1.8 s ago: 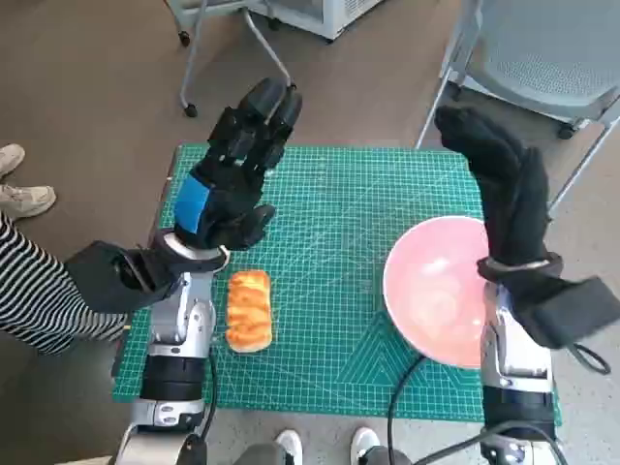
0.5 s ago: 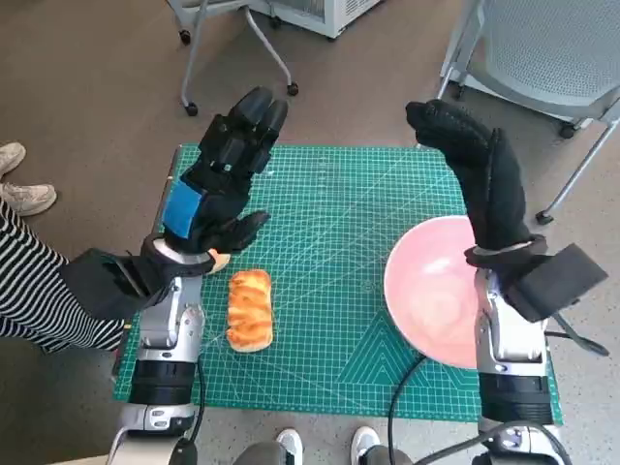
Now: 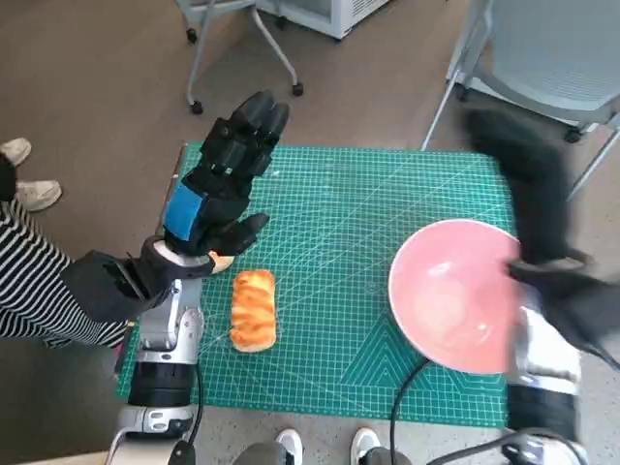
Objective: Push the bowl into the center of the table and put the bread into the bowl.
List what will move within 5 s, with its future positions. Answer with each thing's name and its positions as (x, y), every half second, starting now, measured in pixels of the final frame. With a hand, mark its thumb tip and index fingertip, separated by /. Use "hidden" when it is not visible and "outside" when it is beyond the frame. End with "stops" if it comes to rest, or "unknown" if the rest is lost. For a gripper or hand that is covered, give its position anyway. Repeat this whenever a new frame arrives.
pink bowl: (464, 291) (464, 291) (464, 291) (464, 291) (451, 288) (417, 273) (385, 257) (364, 246) (358, 242) stops
left robot hand: (264, 218)/(283, 108) (260, 219)/(278, 108) (258, 220)/(277, 109) (254, 221)/(275, 109) (248, 222)/(267, 110) (244, 223)/(262, 110) (241, 223)/(258, 112) (239, 225)/(256, 115) (238, 229)/(254, 118) (245, 228)/(260, 120) (254, 227)/(274, 114)
right robot hand: (556, 155)/(469, 116) (618, 218)/(606, 174) (618, 262)/(608, 225) (604, 277)/(552, 244) (570, 266)/(517, 237) (540, 233)/(487, 209) (518, 201)/(468, 177) (501, 174)/(453, 152) (503, 160)/(453, 140) (528, 152)/(468, 121) (536, 157)/(449, 113)

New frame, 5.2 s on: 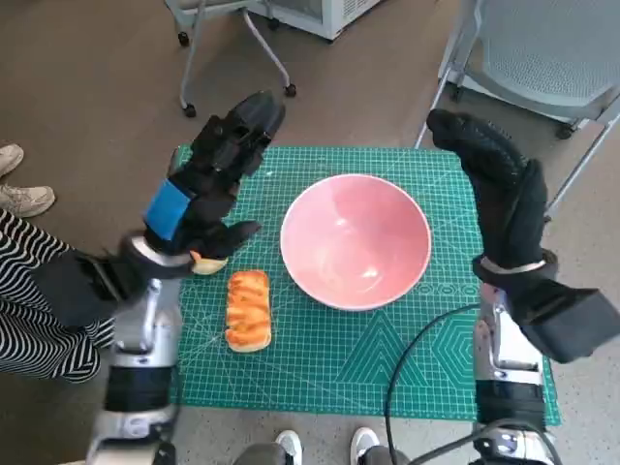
long bread loaf: (249, 310) (249, 310) (249, 310) (249, 310) (249, 310) (251, 309) (254, 307) (258, 306) (257, 308) (245, 310) (222, 309)
left robot hand: (257, 227)/(279, 108) (215, 262)/(271, 139) (191, 288)/(276, 214) (195, 301)/(274, 246) (198, 313)/(273, 277) (205, 321)/(277, 297) (220, 323)/(289, 302) (231, 323)/(298, 305) (233, 322)/(292, 312) (225, 320)/(271, 322) (199, 319)/(248, 324)
right robot hand: (534, 163)/(433, 115) (551, 162)/(445, 115) (554, 159)/(450, 113) (560, 158)/(455, 112) (566, 157)/(460, 110) (573, 159)/(466, 112) (580, 167)/(474, 117) (585, 174)/(480, 122) (586, 181)/(483, 128) stops

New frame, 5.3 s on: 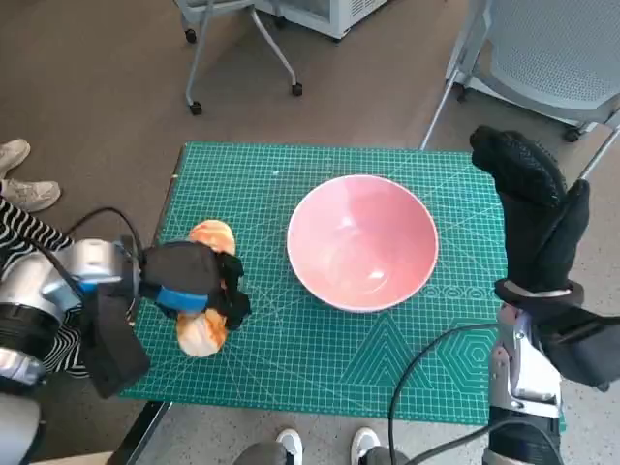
long bread loaf: (208, 308) (232, 255) (316, 239) (356, 232) (365, 244) (360, 249) (355, 254) stops
left robot hand: (184, 319)/(233, 325) (203, 265)/(265, 268) (284, 249)/(360, 255) (323, 238)/(393, 243) (333, 247)/(399, 246) (313, 238)/(387, 213) (293, 229)/(376, 180) (253, 234)/(334, 171) (208, 243)/(284, 167) (175, 251)/(244, 169) (183, 264)/(244, 195)
right robot hand: (582, 183)/(480, 132) (583, 183)/(480, 132) (583, 182)/(480, 133) (587, 189)/(485, 138) (591, 196)/(490, 143) (592, 196)/(492, 142) (594, 196)/(493, 142) (591, 194)/(490, 142) (587, 192)/(486, 142) stops

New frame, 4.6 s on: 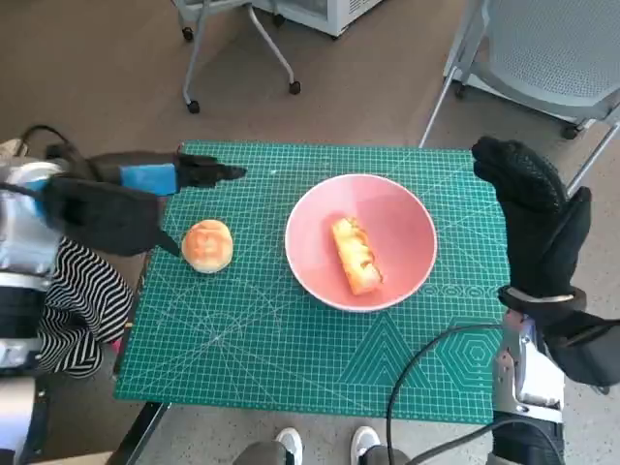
round bread bun: (206, 247) (206, 247) (206, 247) (206, 247) (199, 238) (199, 188) (252, 167) (330, 205) (342, 225) (338, 237) (319, 250)
left robot hand: (177, 253)/(243, 172) (185, 267)/(244, 200) (190, 278)/(243, 222) (193, 276)/(241, 230) (188, 256)/(229, 233) (183, 209)/(231, 181) (233, 191)/(288, 161) (306, 224)/(365, 205) (319, 243)/(383, 221) (323, 250)/(399, 214) (318, 244)/(401, 191)
right robot hand: (584, 191)/(481, 142) (588, 191)/(485, 142) (591, 192)/(487, 142) (592, 194)/(487, 143) (594, 193)/(488, 142) (593, 192)/(487, 142) (591, 191)/(486, 144) (590, 191)/(484, 144) (598, 198)/(492, 148) stops

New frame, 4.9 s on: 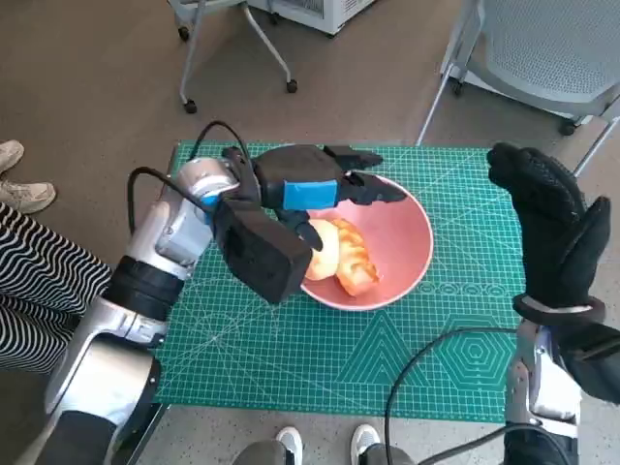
long bread loaf: (353, 257) (367, 252) (373, 251) stops
round bread bun: (317, 249) (330, 254) (335, 253) stops
left robot hand: (320, 246)/(403, 197) (313, 237)/(394, 170) (292, 190)/(342, 90) (271, 170)/(303, 55) (267, 189)/(301, 79) (281, 196)/(317, 84) (287, 196)/(321, 82) (289, 195)/(319, 80) (285, 192)/(309, 77) (281, 192)/(304, 80) (279, 195)/(303, 84)
right robot hand: (603, 201)/(497, 149) (596, 199)/(491, 150) (601, 168)/(483, 117) (596, 141)/(472, 89) (585, 127)/(462, 76) (584, 127)/(462, 77) (582, 132)/(460, 84) (579, 138)/(460, 91) (575, 144)/(460, 98) (559, 151)/(453, 105) (538, 154)/(441, 112)
human hand: outside outside outside outside outside outside outside (21, 169)/(36, 167) (41, 187)/(54, 189) (48, 201)/(63, 203) (79, 163)/(95, 166)

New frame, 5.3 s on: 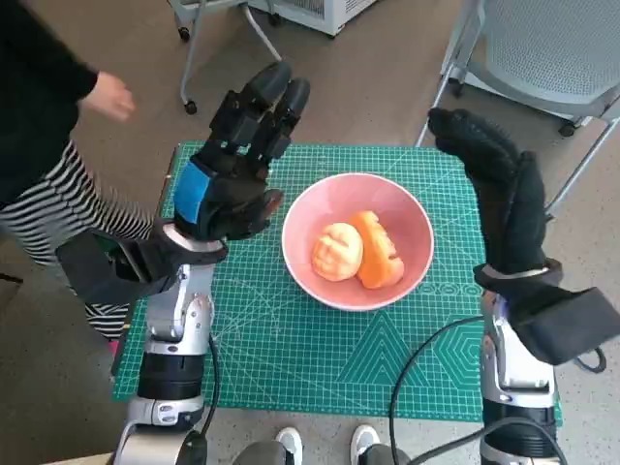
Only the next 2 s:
human hand: (110, 113)/(126, 118) (131, 97)/(152, 107) (161, 95)/(178, 105) (173, 77)/(189, 85) (155, 76)/(173, 84)

